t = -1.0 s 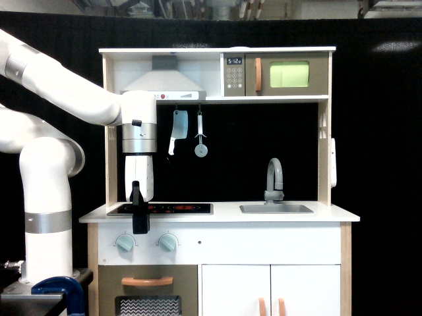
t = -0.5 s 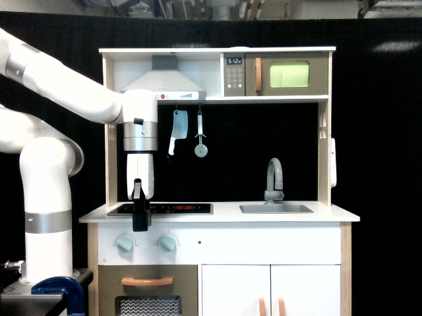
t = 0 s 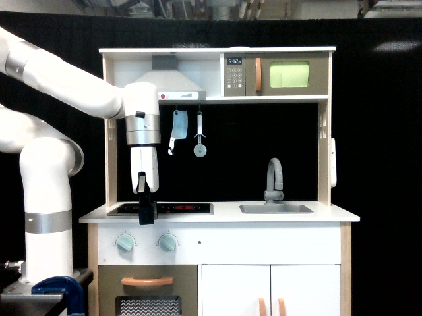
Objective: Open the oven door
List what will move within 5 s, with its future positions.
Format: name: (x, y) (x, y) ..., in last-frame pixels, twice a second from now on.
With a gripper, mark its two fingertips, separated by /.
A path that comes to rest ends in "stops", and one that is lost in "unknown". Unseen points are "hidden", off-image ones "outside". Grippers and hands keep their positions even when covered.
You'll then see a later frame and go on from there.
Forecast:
gripper: (153, 214)/(149, 219) (172, 201)/(183, 206) (190, 193)/(219, 197) (205, 183)/(241, 188) (217, 172)/(254, 177) (222, 165)/(259, 169) (225, 161)/(262, 164) (226, 158)/(263, 161) (225, 156)/(261, 159) (224, 142)/(260, 145) (229, 112)/(262, 115)

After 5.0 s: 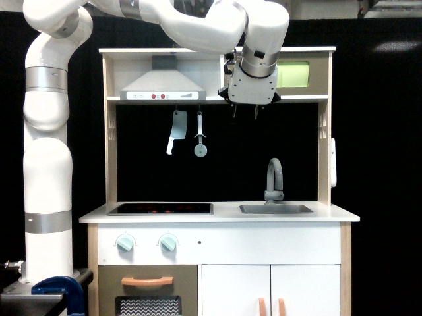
brown toy microwave door: (287, 74) (287, 74) (287, 74) (287, 74) (287, 74) (288, 74) (289, 74) (289, 73) (293, 72) (299, 71) (301, 70)
gripper: (229, 112)/(262, 115) (234, 91)/(266, 94) (239, 81)/(269, 83) (242, 77)/(272, 79) (255, 78)/(263, 79) (259, 79)/(259, 79) (261, 78)/(261, 78) (266, 78)/(266, 78) (274, 77)/(274, 77) (284, 77)/(284, 77) (277, 75)/(300, 77)

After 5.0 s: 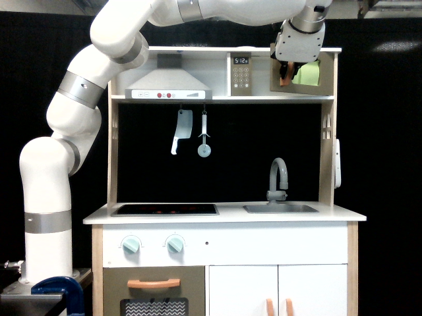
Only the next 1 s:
gripper: (277, 75)/(300, 77) (271, 74)/(303, 77) (263, 78)/(296, 81)

